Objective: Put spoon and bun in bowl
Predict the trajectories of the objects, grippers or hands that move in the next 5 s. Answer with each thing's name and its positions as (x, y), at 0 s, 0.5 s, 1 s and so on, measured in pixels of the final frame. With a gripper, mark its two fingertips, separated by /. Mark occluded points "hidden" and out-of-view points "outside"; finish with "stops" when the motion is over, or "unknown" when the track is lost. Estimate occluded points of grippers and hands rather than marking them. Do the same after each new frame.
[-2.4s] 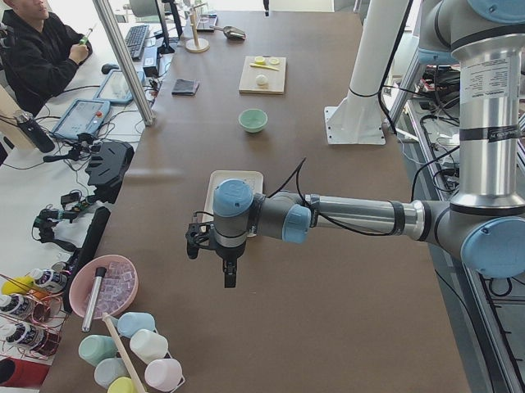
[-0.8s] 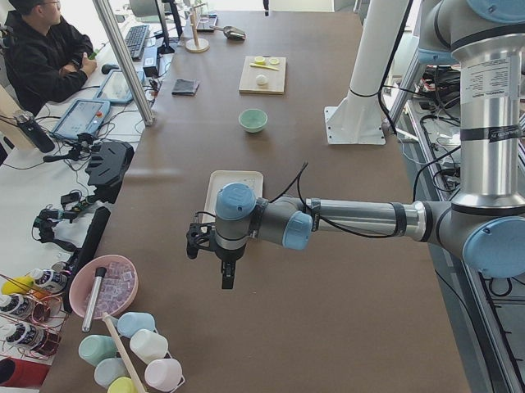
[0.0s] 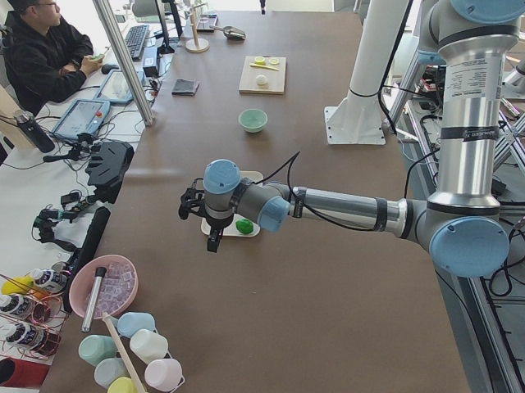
white spoon: hidden hidden hidden (235, 197) (235, 197) (235, 197) (235, 197) (235, 197) (236, 192) (237, 183) (231, 161)
left gripper: (212, 252)/(212, 248) (210, 230)/(211, 226) (209, 208)/(210, 204) (211, 197)/(212, 193) (216, 197)/(217, 194) (219, 198)/(221, 195) (220, 200)/(221, 197) (221, 202)/(222, 199) (222, 196)/(223, 193) (222, 186)/(222, 184) (214, 163)/(215, 160)
right gripper: (263, 15)/(263, 13) (259, 14)/(259, 12) (255, 13)/(255, 11) (252, 16)/(252, 14) (249, 23)/(249, 21) (247, 30)/(247, 27) (246, 33)/(246, 31) (244, 37)/(244, 34) (244, 40)/(244, 38) (244, 45)/(244, 42) (247, 58)/(247, 55)

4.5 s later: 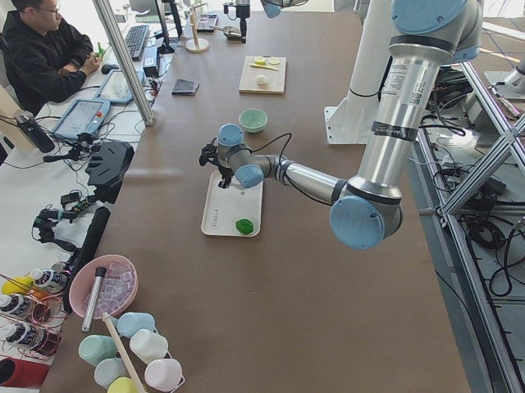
white spoon: (237, 185) (231, 163) (225, 149) (227, 134) (230, 120) (234, 116) (239, 115) (245, 115) (249, 115) (246, 119) (244, 120)
white bun: (262, 79) (262, 79) (262, 79) (262, 79) (261, 79) (258, 76) (255, 71) (253, 65) (251, 61) hidden hidden
left gripper: (222, 188)/(223, 186) (215, 165)/(216, 162) (209, 150)/(210, 147) (212, 136)/(213, 133) (219, 122)/(220, 120) (225, 119)/(225, 116) (232, 117)/(232, 115) (239, 116)/(239, 114) (243, 116)/(244, 114) (236, 121)/(238, 118) (220, 132)/(222, 129)
right gripper: (244, 43)/(244, 41) (247, 57)/(247, 54) (255, 72)/(255, 69) (259, 78)/(259, 74) (261, 81)/(261, 77) (258, 76)/(258, 72) (255, 71)/(255, 67) (253, 65)/(253, 62) (251, 61)/(251, 58) (249, 62)/(249, 58) (246, 69)/(247, 66)

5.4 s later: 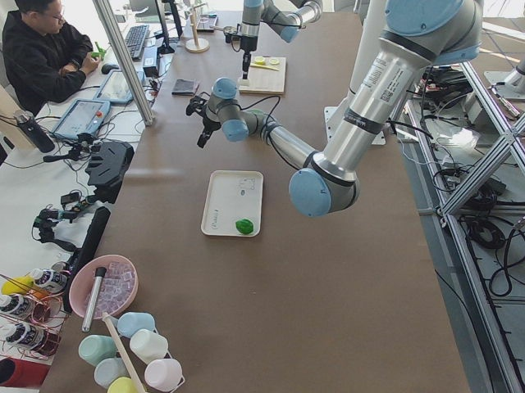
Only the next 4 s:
white bun: (244, 82) (249, 94) (254, 106) (259, 118) stops
left gripper: (199, 147)/(202, 145) (194, 154)/(196, 151) (188, 160)/(191, 158) (182, 167)/(185, 164) (174, 189)/(177, 186) (172, 213)/(175, 211) (188, 242)/(190, 239) (202, 266)/(204, 262) (217, 287)/(218, 283)
right gripper: (244, 81)/(245, 78) (246, 87)/(246, 84) (247, 93)/(247, 90) (248, 100)/(248, 96) (244, 71)/(244, 68) (241, 42)/(241, 39) (244, 20)/(244, 18) (249, 10)/(249, 8) (254, 8)/(254, 6)

